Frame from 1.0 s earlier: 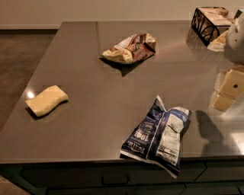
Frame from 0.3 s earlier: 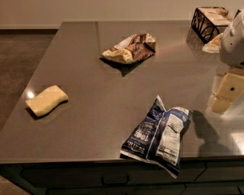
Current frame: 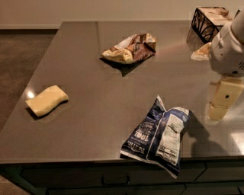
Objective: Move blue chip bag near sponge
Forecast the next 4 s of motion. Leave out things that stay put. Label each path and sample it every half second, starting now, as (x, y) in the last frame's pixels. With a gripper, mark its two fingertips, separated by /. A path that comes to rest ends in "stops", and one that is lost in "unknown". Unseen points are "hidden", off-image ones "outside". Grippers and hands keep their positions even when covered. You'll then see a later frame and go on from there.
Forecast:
blue chip bag: (157, 137) (157, 137) (157, 137) (157, 137) (157, 137) (153, 129) (138, 114) (117, 101) (95, 96)
robot gripper: (191, 58)/(211, 122) (178, 69)/(209, 132) (168, 80)/(207, 142) (160, 88)/(199, 145) (152, 94)/(184, 141) (154, 100)/(169, 126) (142, 93)/(150, 109) (122, 83)/(128, 95) (102, 79)/(105, 91)

